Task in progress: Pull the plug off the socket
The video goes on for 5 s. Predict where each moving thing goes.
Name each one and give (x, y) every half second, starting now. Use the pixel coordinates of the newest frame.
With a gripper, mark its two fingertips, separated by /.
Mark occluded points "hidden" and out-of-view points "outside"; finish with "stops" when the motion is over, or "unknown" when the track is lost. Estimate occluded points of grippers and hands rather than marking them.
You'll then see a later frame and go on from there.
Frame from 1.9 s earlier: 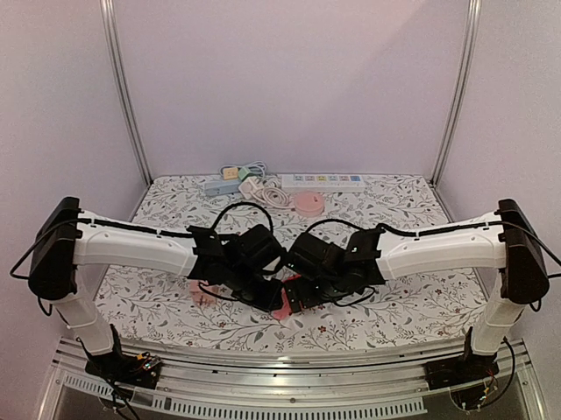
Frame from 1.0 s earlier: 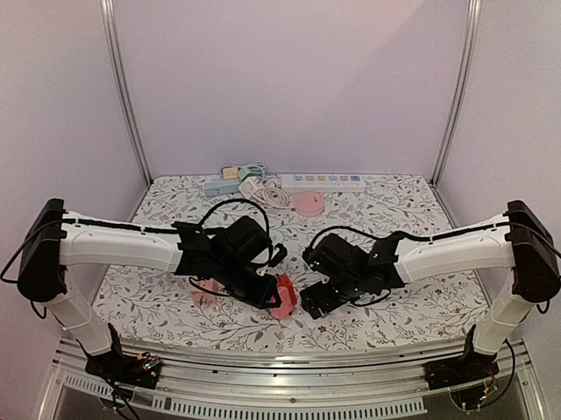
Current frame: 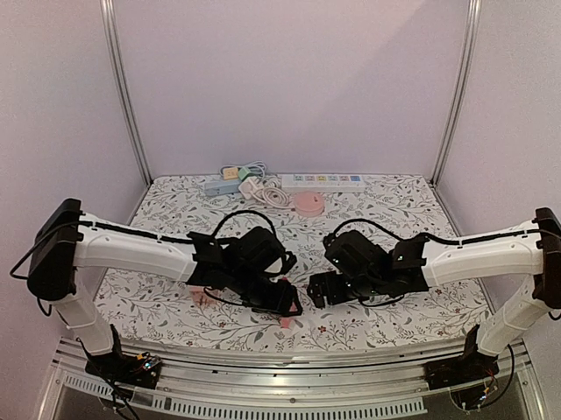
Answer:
red cube socket: (280, 295) (280, 296) (279, 296) (277, 297) hidden (272, 296) (271, 295) (270, 292) (278, 291) (279, 300) (274, 310)
flat pink plug: (287, 314) (288, 313) hidden hidden hidden hidden hidden (287, 306) (287, 310) (286, 318) (285, 326)
robot's left gripper: (284, 311)/(301, 313) (250, 286)/(277, 289) (226, 285)/(257, 290) (213, 287)/(244, 292) (212, 285)/(243, 289) (215, 286)/(246, 291) (218, 285)/(248, 290) (227, 282)/(254, 293) (241, 288)/(267, 305) (256, 295)/(276, 315) (260, 301)/(271, 323)
robot's right gripper: (308, 292)/(341, 285) (299, 299)/(335, 292) (279, 310)/(314, 302) (278, 316)/(300, 310) (282, 318)/(295, 314) (291, 321)/(300, 317) (284, 311)/(294, 305) (286, 308)/(291, 306) (286, 304)/(290, 302) (286, 315)/(289, 312) (287, 329)/(289, 326)

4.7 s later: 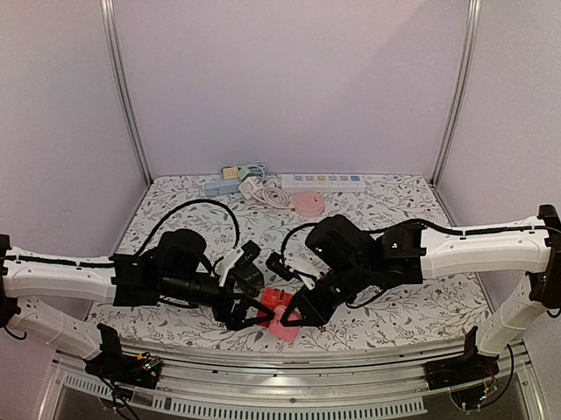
red cube socket: (274, 307) (274, 312) (274, 317) (271, 315) (264, 302) (255, 297) (252, 293) (249, 289) stops
flat pink plug: (284, 324) (286, 328) (289, 331) (288, 329) (283, 317) (276, 310) (273, 306) (269, 303) stops
robot's left gripper: (259, 295)/(274, 317) (262, 304)/(272, 326) (270, 315)/(274, 330) (269, 314)/(273, 326) (256, 296)/(267, 310) (247, 291)/(262, 304) (241, 288)/(255, 302) (238, 282)/(253, 296) (236, 281)/(251, 294) (236, 289)/(250, 303) (235, 283)/(250, 297)
robot's right gripper: (283, 322)/(286, 319) (288, 329)/(290, 326) (290, 331)/(291, 328) (290, 330)/(292, 327) (282, 313)/(286, 310) (275, 306)/(280, 305) (271, 304)/(275, 301) (269, 299)/(273, 297) (265, 299)/(270, 297) (266, 309)/(270, 306) (266, 299)/(271, 297)

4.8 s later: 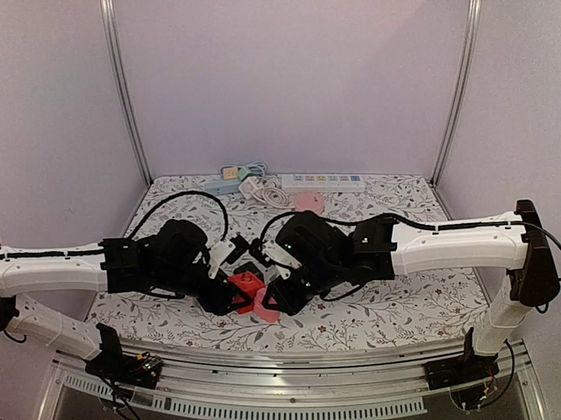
red cube socket: (245, 292) (246, 289) (250, 290) (249, 284) (248, 284) (246, 284) (237, 274) (226, 269) (222, 260) (219, 251) (220, 254)
flat pink plug: (267, 304) (267, 302) (271, 303) (269, 298) (268, 298) (275, 309) (280, 309) (280, 300) (273, 307) (267, 315) (266, 315)
robot's left gripper: (235, 286)/(249, 300) (235, 281)/(250, 294) (239, 283)/(252, 297) (238, 278)/(252, 292) (237, 277)/(251, 291) (233, 276)/(247, 287) (227, 270)/(242, 280) (211, 266)/(228, 272) (197, 258)/(214, 259) (206, 249)/(224, 251) (209, 252)/(228, 255)
robot's right gripper: (267, 303)/(270, 300) (266, 298)/(270, 296) (269, 306)/(272, 302) (270, 296)/(274, 293) (267, 300)/(271, 297) (272, 316)/(275, 312) (279, 307)/(283, 304) (276, 301)/(280, 299) (263, 308)/(274, 304) (268, 302)/(293, 294) (276, 286)/(302, 278)

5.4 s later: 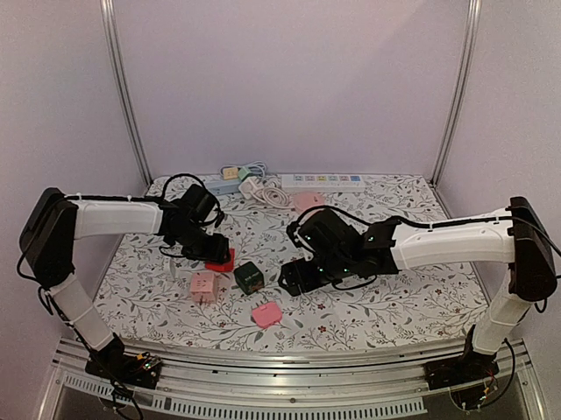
robot's left gripper: (210, 257)/(228, 259) (208, 254)/(233, 257) (192, 215)/(221, 215) (145, 199)/(173, 195) (130, 195)/(161, 194) (142, 192)/(169, 186) (206, 199)/(226, 186) (252, 202)/(267, 189) (257, 208)/(270, 197) (262, 207)/(272, 197) (265, 202)/(271, 196)
robot's right gripper: (280, 282)/(307, 273) (285, 277)/(311, 268) (297, 257)/(326, 249) (304, 211)/(331, 209) (270, 206)/(292, 205) (274, 210)/(296, 213) (297, 224)/(318, 224) (327, 200)/(349, 201) (339, 196)/(362, 197) stops

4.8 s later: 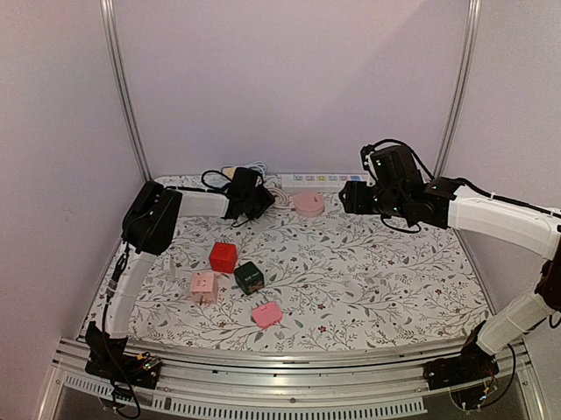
light blue power strip: (228, 186) hidden hidden hidden hidden hidden (253, 256) stops
beige cube adapter: (231, 173) hidden hidden hidden hidden hidden (267, 246) stops
round pink socket with cord: (309, 204) (304, 216) (300, 228) (328, 261) (359, 314) (364, 328) (362, 331) stops
long white power strip: (323, 182) (315, 188) (308, 195) (314, 205) (339, 234) (346, 247) stops
robot's left gripper: (264, 205)/(272, 197) (266, 202)/(269, 199) (262, 204)/(266, 201) (294, 232)/(298, 230) (329, 275)/(334, 274) (310, 282)/(334, 281) (268, 260)/(294, 257) (253, 271)/(272, 268) (246, 263)/(264, 258) (220, 253)/(236, 246) (207, 245)/(223, 238)
robot's right gripper: (341, 195)/(363, 196) (342, 198)/(364, 199) (347, 200)/(368, 201) (350, 206)/(370, 208) (349, 213)/(369, 214) (345, 219)/(367, 220) (329, 242)/(349, 240) (300, 269)/(320, 264) (283, 257)/(302, 254) (270, 256)/(289, 253) (263, 252)/(287, 248)

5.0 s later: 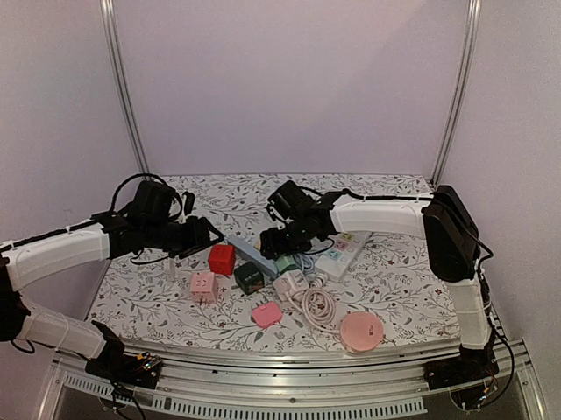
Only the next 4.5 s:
red cube socket: (222, 260) (221, 260) (221, 260) (221, 260) (221, 260) (221, 260) (217, 263) (212, 267) stops
light blue power strip: (253, 256) (251, 256) (249, 256) (249, 256) (249, 256) (249, 256) (242, 254) (234, 248) (236, 230) (245, 237)
beige cube adapter: (267, 246) hidden (262, 246) (262, 247) (263, 248) (263, 247) (257, 243) (248, 234) (244, 209) (252, 211)
mint green plug: (286, 263) (283, 264) (281, 264) (281, 264) (281, 264) (281, 264) (276, 267) (273, 272) (293, 273) (293, 276)
white cube adapter: (291, 285) (289, 285) (288, 284) (288, 284) (288, 284) (288, 284) (284, 288) (280, 292) (288, 295) (288, 298)
robot's left gripper: (207, 245)/(223, 238) (205, 240)/(221, 232) (207, 239)/(225, 231) (230, 213)/(252, 212) (253, 234)/(276, 239) (256, 241)/(278, 250) (256, 245)/(272, 253) (236, 228)/(252, 239) (235, 202)/(251, 215) (245, 206)/(260, 224)
robot's right gripper: (263, 252)/(287, 248) (247, 257)/(271, 256) (265, 247)/(294, 242) (303, 260)/(334, 256) (324, 246)/(358, 241) (325, 246)/(360, 243) (318, 240)/(351, 238) (320, 222)/(354, 222) (287, 209)/(318, 212) (254, 209)/(278, 216)

